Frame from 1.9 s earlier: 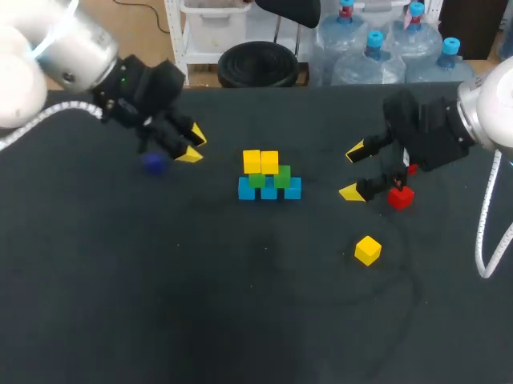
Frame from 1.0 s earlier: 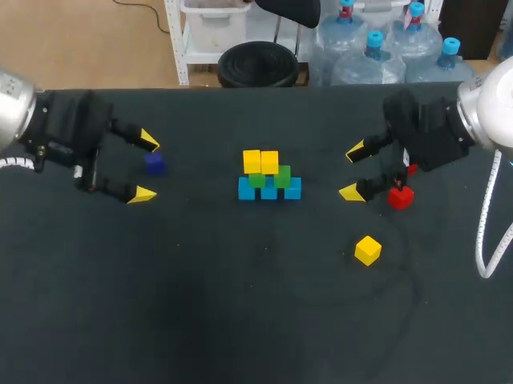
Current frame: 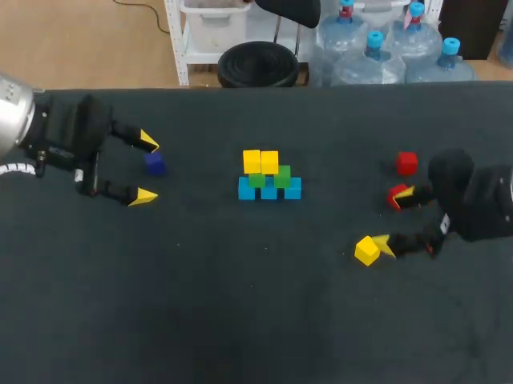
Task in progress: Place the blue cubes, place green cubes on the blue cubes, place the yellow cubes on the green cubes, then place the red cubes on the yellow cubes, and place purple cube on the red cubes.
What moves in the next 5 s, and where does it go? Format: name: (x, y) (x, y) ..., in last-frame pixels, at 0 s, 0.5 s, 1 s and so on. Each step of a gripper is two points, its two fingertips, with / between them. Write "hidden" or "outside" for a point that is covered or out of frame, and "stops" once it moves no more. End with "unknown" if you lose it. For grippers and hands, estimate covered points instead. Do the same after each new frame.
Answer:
robot's right gripper: (378, 242)/(398, 204) (379, 267)/(408, 233) (366, 272)/(395, 241) (364, 274)/(392, 244) (368, 265)/(383, 249) (376, 257)/(376, 257) (366, 265)/(382, 248) (367, 271)/(386, 229) (383, 256)/(390, 209) (382, 257)/(380, 210) (385, 263)/(371, 220)

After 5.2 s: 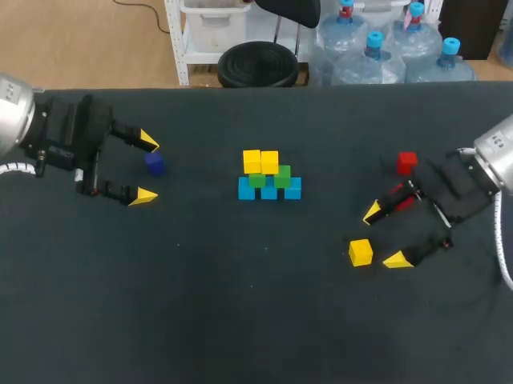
yellow cube: (361, 253) (361, 253) (361, 253) (361, 253) (361, 249) (363, 240) (364, 213) (346, 176) (319, 158) (308, 158) (297, 159)
robot's right gripper: (385, 263)/(368, 223) (378, 258)/(360, 222) (375, 266)/(363, 227) (372, 264)/(359, 224) (364, 259)/(357, 237) (364, 254)/(359, 240) (371, 222)/(368, 208) (351, 178)/(348, 164) (313, 160)/(311, 147) (295, 159)/(294, 147) (293, 164)/(292, 151)

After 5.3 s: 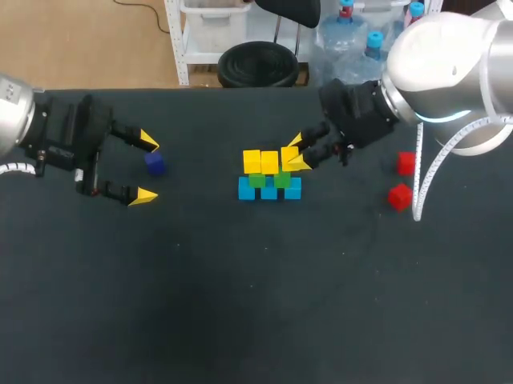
robot's right gripper: (291, 164)/(291, 152) (291, 165)/(290, 153) (290, 166)/(289, 154) (290, 167)/(289, 155) (289, 167)/(289, 155) (289, 167)/(288, 155) (289, 167)/(288, 156) (288, 167)/(287, 156) (288, 169)/(287, 156) (289, 170)/(288, 153) (300, 168)/(299, 137)

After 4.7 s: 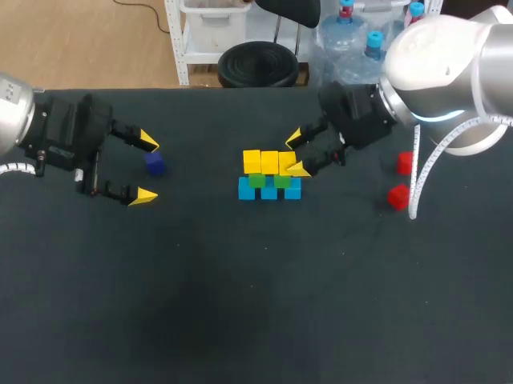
red cube: (400, 197) (400, 197) (400, 197) (400, 197) (400, 197) (400, 197) (400, 197) (400, 197) (400, 197) (395, 190) (390, 183)
robot's right gripper: (291, 171)/(290, 147) (312, 169)/(311, 134) (357, 182)/(349, 146) (392, 186)/(377, 151) (408, 198)/(391, 162) (416, 200)/(398, 164) (419, 199)/(396, 164) (415, 204)/(391, 170) (409, 199)/(396, 181) (407, 201)/(399, 189) (404, 197)/(397, 185)

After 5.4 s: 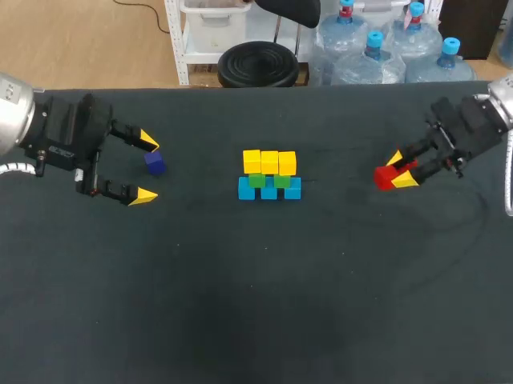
red cube: (386, 178) (360, 158) (321, 152) (282, 146) (262, 146) stops
robot's right gripper: (394, 183)/(389, 172) (367, 165)/(365, 153) (326, 156)/(328, 143) (288, 154)/(291, 141) (268, 153)/(271, 141) stops

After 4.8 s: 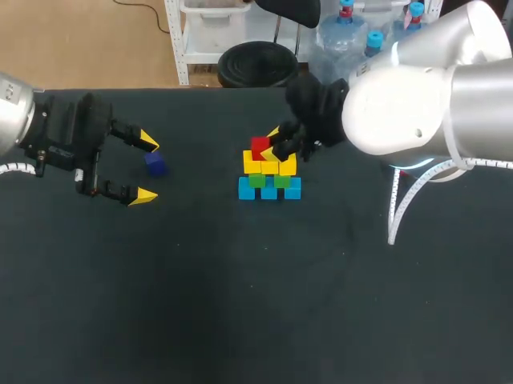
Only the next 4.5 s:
robot's right gripper: (266, 155)/(269, 144) (266, 157)/(270, 143) (265, 157)/(270, 141) (269, 155)/(278, 123) (313, 160)/(310, 122) (366, 160)/(357, 125) (401, 174)/(398, 139) (421, 170)/(414, 136) (422, 173)/(413, 140) (415, 177)/(407, 145)

